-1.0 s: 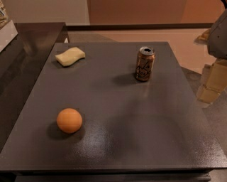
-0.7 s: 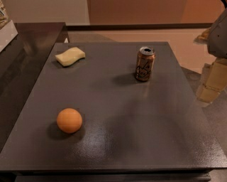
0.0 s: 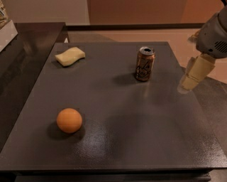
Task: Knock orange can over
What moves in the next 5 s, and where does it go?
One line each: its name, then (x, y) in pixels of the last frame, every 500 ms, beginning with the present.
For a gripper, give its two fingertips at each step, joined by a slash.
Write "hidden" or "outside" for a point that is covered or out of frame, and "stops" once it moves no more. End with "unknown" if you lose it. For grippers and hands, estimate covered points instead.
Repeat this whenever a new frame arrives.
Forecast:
orange LaCroix soda can: (145, 64) (145, 64) (145, 64) (145, 64) (145, 64) (145, 64) (144, 62) (145, 60) (146, 56) (147, 57) (144, 63)
robot gripper with beige fingers: (182, 90)/(189, 40) (169, 79)/(182, 35) (159, 74)/(174, 36) (150, 72)/(166, 39) (145, 71)/(158, 42) (141, 68)/(151, 46) (139, 63)/(148, 48) (139, 61)/(146, 46) (140, 59)/(143, 42) (141, 62)/(141, 45) (139, 67)/(138, 50)

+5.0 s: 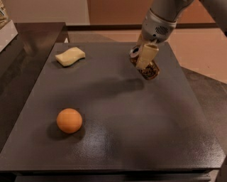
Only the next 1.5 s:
orange LaCroix soda can: (144, 63) (140, 66) (129, 71) (119, 74)
robot gripper with beige fingers: (139, 67)/(138, 50) (135, 71)/(133, 54) (134, 78)/(129, 53) (134, 84)/(126, 51)

